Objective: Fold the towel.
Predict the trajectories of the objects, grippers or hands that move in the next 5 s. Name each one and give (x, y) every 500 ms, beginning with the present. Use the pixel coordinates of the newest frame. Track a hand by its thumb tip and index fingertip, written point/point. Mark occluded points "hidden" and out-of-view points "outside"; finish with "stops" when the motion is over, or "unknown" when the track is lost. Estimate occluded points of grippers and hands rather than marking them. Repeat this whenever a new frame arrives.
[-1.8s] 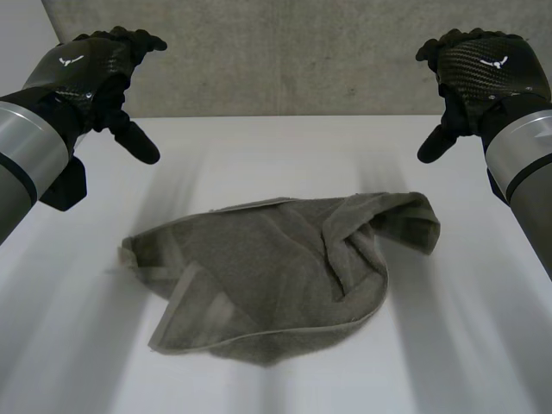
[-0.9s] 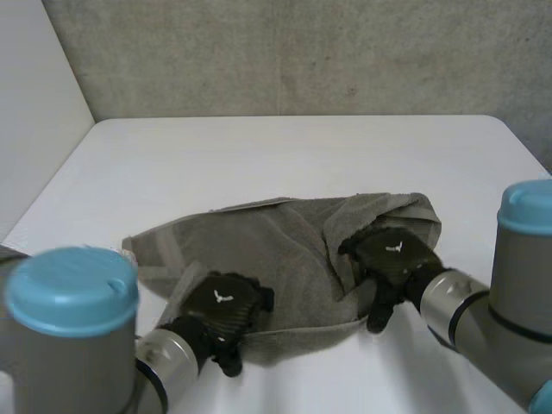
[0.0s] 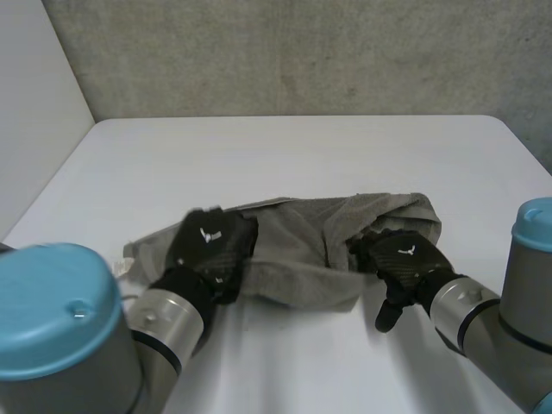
gray towel: (276, 251) (272, 252) (279, 241) (295, 154) (298, 137) (286, 210) (288, 219) (286, 226) (287, 229) stops
left robot hand: (236, 283)/(247, 259) (218, 229)/(230, 202) (180, 224)/(191, 200) (171, 105)/(182, 88) (177, 102)/(188, 88) (187, 228)/(197, 209) (183, 233)/(194, 214) (182, 253)/(194, 234) (182, 264)/(194, 244) (181, 271)/(194, 251) (179, 279)/(193, 257)
right robot hand: (382, 326)/(353, 250) (366, 266)/(358, 238) (413, 181)/(405, 165) (437, 75)/(430, 66) (421, 101)/(411, 88) (381, 247)/(365, 207) (395, 251)/(367, 193) (399, 246)/(357, 201) (389, 246)/(357, 214) (417, 243)/(395, 219) (445, 239)/(434, 224)

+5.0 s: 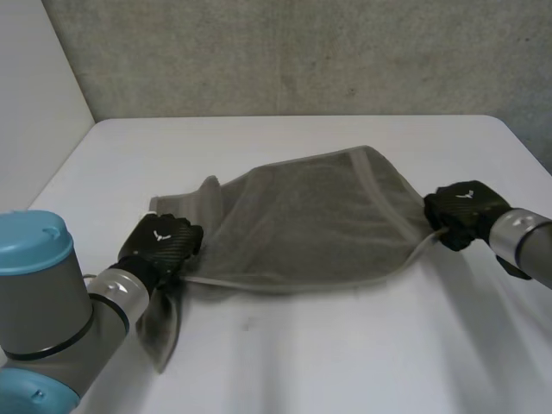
gray towel: (289, 230) (291, 237) (293, 243) (293, 251) (293, 258) (298, 248) (299, 111) (291, 132) (290, 207) (297, 214) (302, 219)
left robot hand: (179, 279)/(193, 257) (190, 306)/(203, 282) (200, 334)/(213, 306) (175, 324)/(187, 299) (150, 314)/(161, 292) (164, 254)/(175, 235) (139, 93)/(150, 81) (142, 142)/(152, 127) (158, 246)/(171, 220) (153, 272)/(170, 237) (150, 295)/(170, 253)
right robot hand: (445, 239)/(434, 224) (474, 242)/(464, 228) (503, 246)/(495, 231) (504, 260)/(492, 244) (505, 274)/(489, 256) (468, 231)/(453, 213) outside (429, 235)/(415, 213) (445, 236)/(432, 215) (471, 237)/(460, 218) (492, 239)/(483, 222)

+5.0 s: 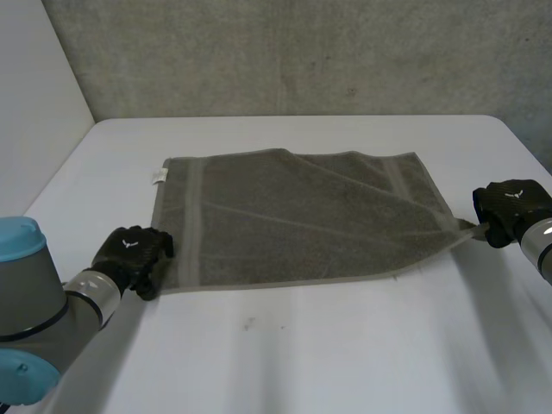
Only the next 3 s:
gray towel: (302, 219) (302, 220) (302, 220) (303, 218) (304, 217) (302, 223) (297, 233)
left robot hand: (150, 295)/(170, 253) (149, 291)/(169, 247) (148, 285)/(168, 241) (147, 271)/(163, 236) (145, 256)/(158, 231) (138, 248)/(148, 227) (126, 243)/(135, 223)
right robot hand: (492, 239)/(483, 222) (492, 240)/(482, 223) (491, 241)/(481, 225) (492, 244)/(482, 228) (492, 246)/(482, 231) (474, 232)/(463, 215) (444, 206)/(431, 187)

